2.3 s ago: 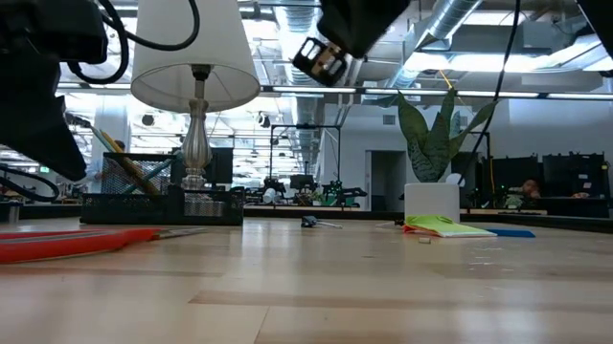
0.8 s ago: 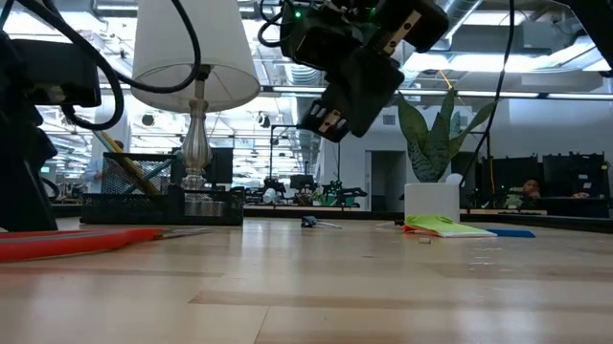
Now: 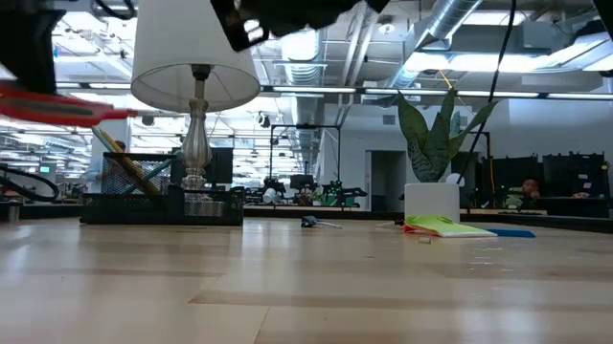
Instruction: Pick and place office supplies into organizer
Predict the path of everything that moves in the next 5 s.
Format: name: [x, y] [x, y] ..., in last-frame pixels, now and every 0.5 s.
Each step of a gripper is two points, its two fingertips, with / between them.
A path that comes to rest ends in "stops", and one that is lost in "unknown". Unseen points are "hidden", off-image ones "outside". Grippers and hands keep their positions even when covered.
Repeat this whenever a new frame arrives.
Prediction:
red-handled scissors: [59, 108] [115, 59] [107, 34] [134, 50] [125, 63] [124, 50] [123, 37] [132, 28] [138, 25] [147, 27] [159, 44]
robot's left gripper: [52, 98]/[52, 98] [94, 58]/[94, 58] [83, 32]/[83, 31] [113, 48]/[113, 48] [102, 56]/[103, 55] [106, 36]/[107, 35] [70, 3]/[70, 1] [74, 5]/[74, 3] outside outside [129, 18]/[131, 7]

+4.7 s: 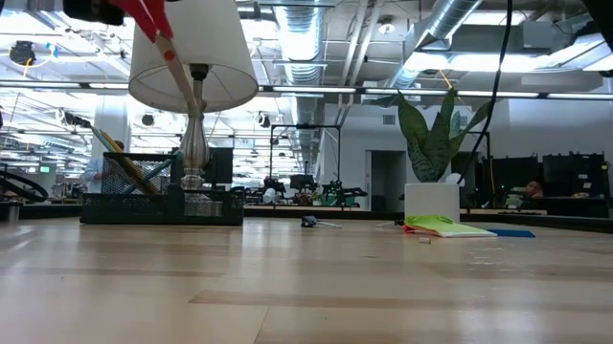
red-handled scissors: [153, 29] [163, 54] [171, 23] [158, 77] [150, 107] [126, 153] stops
neon green sticky note pad: [444, 227] [444, 227] [444, 227] [444, 227] [444, 227] [444, 227] [444, 227] [444, 227] [444, 227] [438, 227] [431, 227]
robot's left gripper: [115, 3]/outside [142, 20]/[143, 11] outside outside outside outside outside outside [172, 3]/outside [167, 24]/[170, 21] [168, 23]/[170, 20]
robot's right gripper: outside [129, 10]/[132, 11] outside [153, 43]/[156, 44] [141, 74]/[145, 75] [124, 48]/[138, 55] [205, 12]/[205, 21] [364, 33]/[359, 42] [435, 163]/[424, 166] [424, 235]/[415, 230] [399, 195]/[391, 192]

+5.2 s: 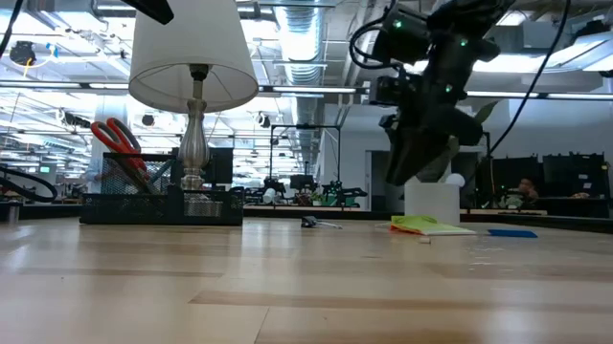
neon green sticky note pad: [428, 226] [421, 227] [397, 223] [255, 90] [218, 161] [211, 186] [212, 198] [213, 211] stops
robot's left gripper: [168, 22]/[171, 20] [166, 24]/[168, 22] [167, 24]/[169, 21] [166, 24]/[168, 21] [167, 19]/[168, 17] [165, 20]/[166, 19] [143, 18]/[143, 16] outside outside outside outside
robot's right gripper: [394, 185]/[387, 183] [398, 234]/[390, 230] [372, 216]/[371, 216] [257, 79]/[257, 79] [229, 144]/[229, 144] [216, 162]/[222, 164] [207, 85]/[214, 89] outside outside outside [464, 11]/[465, 13]

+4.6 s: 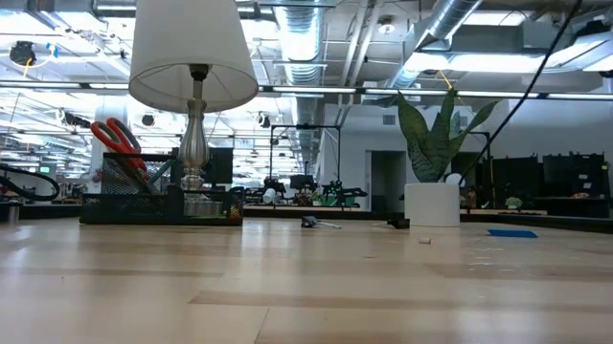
robot's right gripper: outside [469, 46]/[469, 49] [452, 49]/[448, 57] [455, 72]/[451, 83] [444, 113]/[441, 118] [455, 128]/[455, 132] [467, 182]/[467, 178] [486, 209]/[485, 206] [493, 229]/[493, 227] [492, 237]/[492, 236] [480, 243]/[483, 241]

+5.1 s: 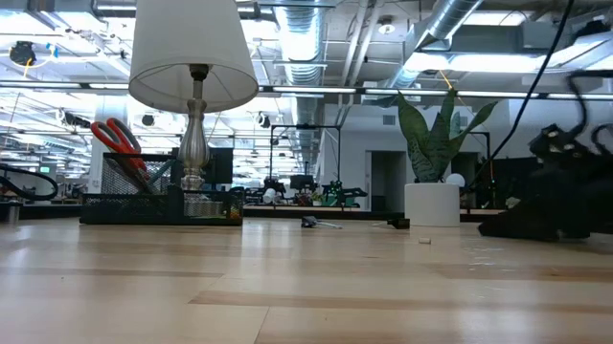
robot's left gripper: outside outside outside outside outside outside [144, 5]/[146, 0] [162, 32]/[165, 29] [266, 29]/[262, 26] [320, 153]/[318, 152] [325, 197]/[319, 201]
robot's right gripper: [486, 243]/[488, 242] [382, 142]/[383, 143] [184, 104]/[186, 105] [115, 157]/[117, 158] [117, 172]/[129, 174] [107, 113]/[124, 122] [247, 38]/[251, 53] outside [390, 21]/[389, 41] [453, 60]/[451, 81] [465, 102]/[462, 120]

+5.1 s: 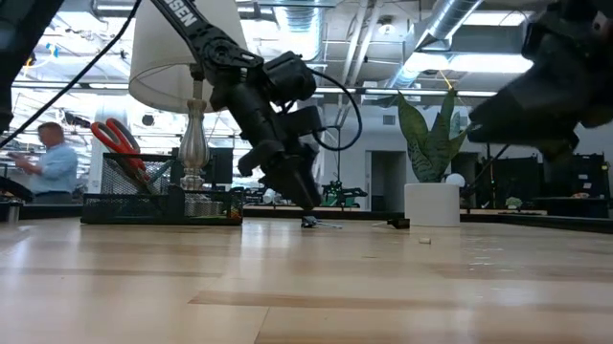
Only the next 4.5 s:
black binder clip: [315, 223] [316, 223] [317, 223] [319, 223] [268, 168] [136, 127] [129, 169] [138, 200] hidden hidden
robot's left gripper: [320, 201]/[312, 205] [320, 209]/[310, 216] [313, 222]/[306, 227] [309, 227]/[308, 228] [271, 175]/[269, 176] [136, 123]/[132, 127] [117, 176]/[113, 185] [130, 176]/[126, 188] [172, 173]/[169, 178] [244, 140]/[244, 141]
robot's right gripper: [469, 116]/[467, 134] [457, 122]/[456, 139] [453, 118]/[452, 137] [454, 122]/[453, 140] [461, 122]/[458, 142] [469, 121]/[465, 142] [469, 120]/[464, 141] [468, 120]/[464, 141] [468, 120]/[464, 141] [459, 126]/[459, 148]

